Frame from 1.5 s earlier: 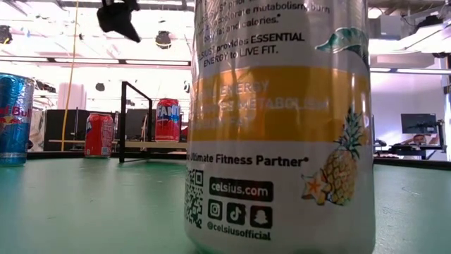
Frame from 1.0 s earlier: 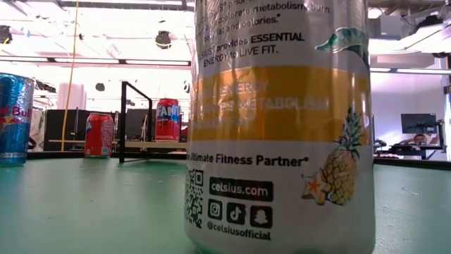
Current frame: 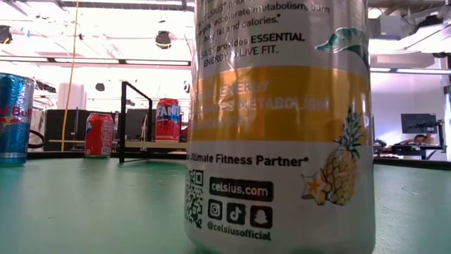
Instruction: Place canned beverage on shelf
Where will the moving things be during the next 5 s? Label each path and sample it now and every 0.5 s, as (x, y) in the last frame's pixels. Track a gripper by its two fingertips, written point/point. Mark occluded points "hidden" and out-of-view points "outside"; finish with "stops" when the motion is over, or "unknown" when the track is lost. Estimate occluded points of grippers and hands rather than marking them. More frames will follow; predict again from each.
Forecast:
robot's left gripper: outside outside outside outside outside outside outside outside outside outside (153, 36)/(142, 4)
robot's right gripper: outside/(267, 11) outside/(266, 10) outside/(265, 9) outside/(265, 10) outside/(265, 10) outside/(265, 10) outside/(265, 9) outside/(265, 8) outside/(265, 7) outside/(286, 4) outside

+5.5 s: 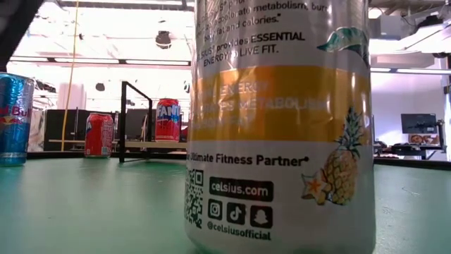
robot's left gripper: (229, 53)/(235, 39) (219, 91)/(224, 87) (209, 96)/(212, 94) (209, 97)/(211, 95) (208, 104)/(209, 102) (205, 112)/(206, 108) (204, 112)/(205, 109) (203, 113)/(204, 111) (203, 113)/(203, 112) (201, 112)/(201, 112) (200, 109)/(200, 108)
robot's right gripper: outside/(329, 9) outside/(315, 7) outside/(307, 14) (303, 1)/(307, 19) stops

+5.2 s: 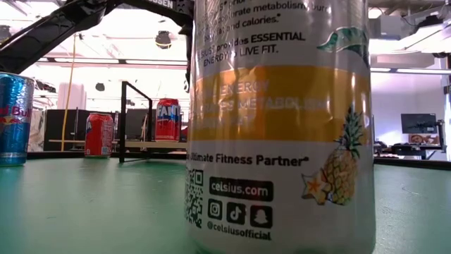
robot's left gripper: (200, 106)/(199, 105) (198, 80)/(200, 77) (196, 27)/(198, 10) outside outside outside (114, 2)/outside (133, 7)/outside (142, 13)/outside (149, 11)/outside (152, 8)/outside
robot's right gripper: (304, 1)/(307, 19) (304, 1)/(307, 19) outside/(306, 14) outside outside outside outside (424, 43)/outside (440, 73)/outside outside (445, 62)/outside

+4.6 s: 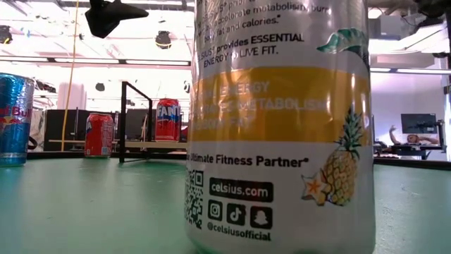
robot's left gripper: (149, 11)/outside (152, 10)/outside (155, 19)/outside (155, 19)/outside (155, 19)/outside (155, 18)/outside (155, 17)/outside (155, 17)/outside (154, 18)/outside (154, 17)/outside (147, 17)/outside
robot's right gripper: outside (441, 64)/outside outside outside outside outside outside outside outside (444, 76)/outside (367, 38)/(385, 50)

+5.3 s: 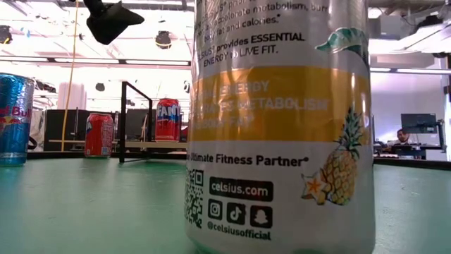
robot's left gripper: (143, 18)/outside (152, 22)/outside (162, 44)/(170, 11) (164, 48)/(171, 18) (166, 47)/(171, 16) (166, 46)/(170, 15) (167, 45)/(168, 15) (167, 44)/(167, 14) (163, 43)/(162, 12) (157, 38)/(156, 10) (159, 42)/(159, 16)
robot's right gripper: (303, 20)/(320, 34) (248, 47)/(259, 54) (247, 96)/(251, 97) (241, 97)/(245, 99) (241, 105)/(245, 108) (240, 105)/(245, 108) (239, 104)/(245, 108) (239, 88)/(246, 94) (243, 64)/(245, 78) (256, 52)/(257, 66) (248, 59)/(251, 72)

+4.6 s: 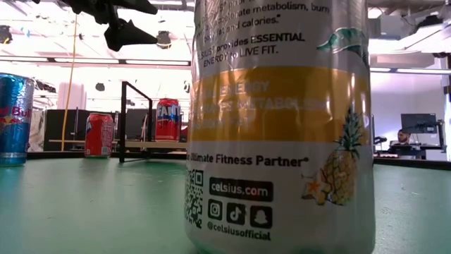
robot's right gripper: (253, 57)/(256, 70) (246, 66)/(248, 77) (237, 89)/(237, 89) (240, 102)/(240, 102) (241, 102)/(241, 102) (239, 101)/(239, 101) (239, 100)/(239, 100) (246, 104)/(246, 104) (246, 104)/(246, 104) (241, 100)/(241, 100) (239, 100)/(239, 101)

